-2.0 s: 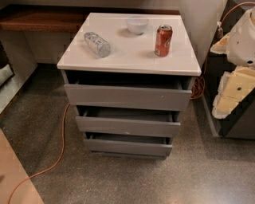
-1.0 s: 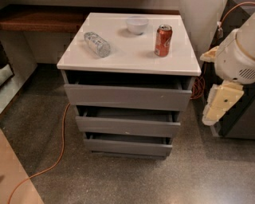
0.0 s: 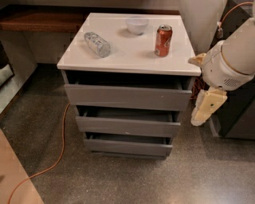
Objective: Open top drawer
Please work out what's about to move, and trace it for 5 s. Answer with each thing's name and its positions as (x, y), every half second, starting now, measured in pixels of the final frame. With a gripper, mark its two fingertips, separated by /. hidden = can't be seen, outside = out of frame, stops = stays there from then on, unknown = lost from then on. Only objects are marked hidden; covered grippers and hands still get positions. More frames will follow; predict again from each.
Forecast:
robot gripper: (189, 61)/(194, 124) (180, 68)/(184, 125) (171, 76)/(174, 127) (165, 77)/(167, 124) (158, 79)/(160, 122) (153, 79)/(154, 118) (149, 78)/(149, 114) (145, 82)/(145, 111) (142, 85)/(142, 108) (140, 88)/(140, 104) (140, 89)/(140, 101)

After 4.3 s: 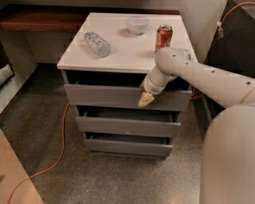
gray drawer: (128, 93) (128, 94) (128, 94) (127, 94) (127, 94) (127, 94) (127, 95) (127, 95) (127, 97) (127, 102) (126, 107)
robot gripper: (140, 88)/(140, 106) (140, 89)/(140, 102) (140, 89)/(140, 98) (139, 90)/(139, 96) (139, 90)/(139, 96) (139, 90)/(139, 96) (139, 90)/(139, 100) (139, 89)/(139, 106) (139, 93)/(139, 106) (139, 103)/(139, 110) (140, 112)/(139, 121)

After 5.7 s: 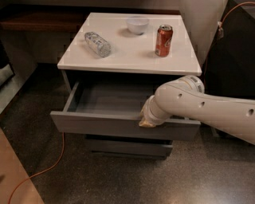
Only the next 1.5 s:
gray drawer: (126, 109) (125, 111) (125, 113) (124, 116)
robot gripper: (141, 116)/(140, 124) (141, 120)/(140, 127) (140, 124)/(140, 131) (139, 128)/(139, 136)

